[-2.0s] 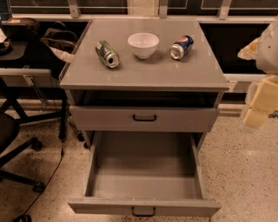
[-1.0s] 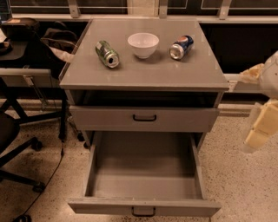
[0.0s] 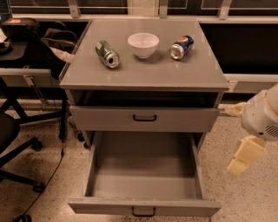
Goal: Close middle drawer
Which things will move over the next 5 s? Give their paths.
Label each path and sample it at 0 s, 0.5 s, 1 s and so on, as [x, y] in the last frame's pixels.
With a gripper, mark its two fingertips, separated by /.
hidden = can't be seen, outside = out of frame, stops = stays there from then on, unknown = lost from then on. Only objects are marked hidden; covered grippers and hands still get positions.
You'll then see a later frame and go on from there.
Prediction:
robot gripper: [223, 111]/[229, 175] [225, 122]/[220, 186] [228, 132]/[210, 198] [225, 135]/[208, 200] [221, 145]/[206, 207] [217, 158]/[203, 218] [212, 167]/[199, 220] [212, 171]/[196, 220] [207, 180]/[194, 216] [200, 194]/[195, 207] [198, 206]/[197, 209]

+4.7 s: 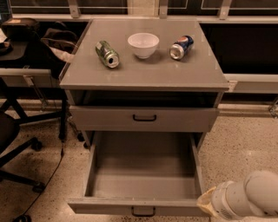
grey drawer with black handle: [144, 173] [144, 173] [144, 173] [144, 173] [144, 173] [144, 172] [144, 170] [144, 168] [144, 166] [144, 161] [144, 161]
robot gripper: [198, 200]/[197, 204] [198, 207]/[197, 210] [197, 211]/[196, 214] [196, 210]/[194, 213] [195, 208]/[193, 210] [195, 207]/[193, 210] [192, 206]/[191, 208] [191, 204]/[189, 206] [187, 200]/[185, 202] [182, 192]/[180, 195] [182, 193]/[181, 195]

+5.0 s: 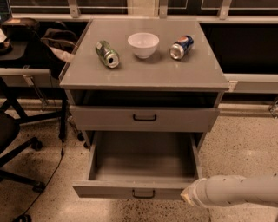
grey drawer with black handle: [144, 161] [144, 159] [144, 154] [144, 149] [144, 145] [144, 140] [144, 138] [144, 135] [144, 132] stops
robot gripper: [182, 193]/[181, 195] [179, 192]/[178, 194] [175, 186]/[174, 188] [170, 177]/[169, 180] [166, 170]/[165, 172] [163, 164]/[162, 166] [164, 161]/[163, 163] [165, 156]/[164, 158] [165, 153]/[164, 155] [166, 157]/[165, 159] [169, 153]/[160, 165]

